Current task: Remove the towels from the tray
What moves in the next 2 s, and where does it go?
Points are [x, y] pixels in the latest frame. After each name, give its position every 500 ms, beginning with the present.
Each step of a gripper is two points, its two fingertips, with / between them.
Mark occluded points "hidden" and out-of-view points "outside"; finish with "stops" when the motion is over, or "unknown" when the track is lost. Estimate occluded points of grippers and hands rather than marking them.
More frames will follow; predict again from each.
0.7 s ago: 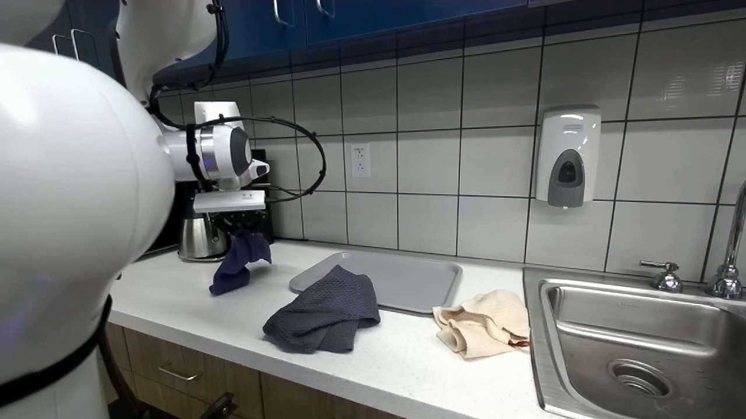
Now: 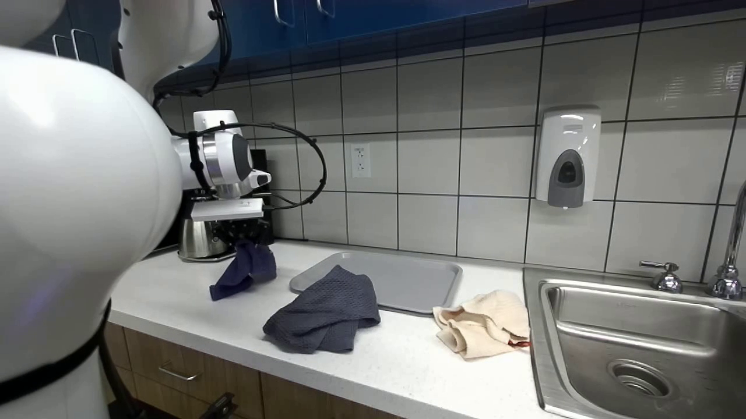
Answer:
gripper: [251, 255]/[246, 256] [268, 255]/[243, 259] [285, 249]/[251, 253] [298, 244]/[264, 248] [308, 242]/[274, 246]

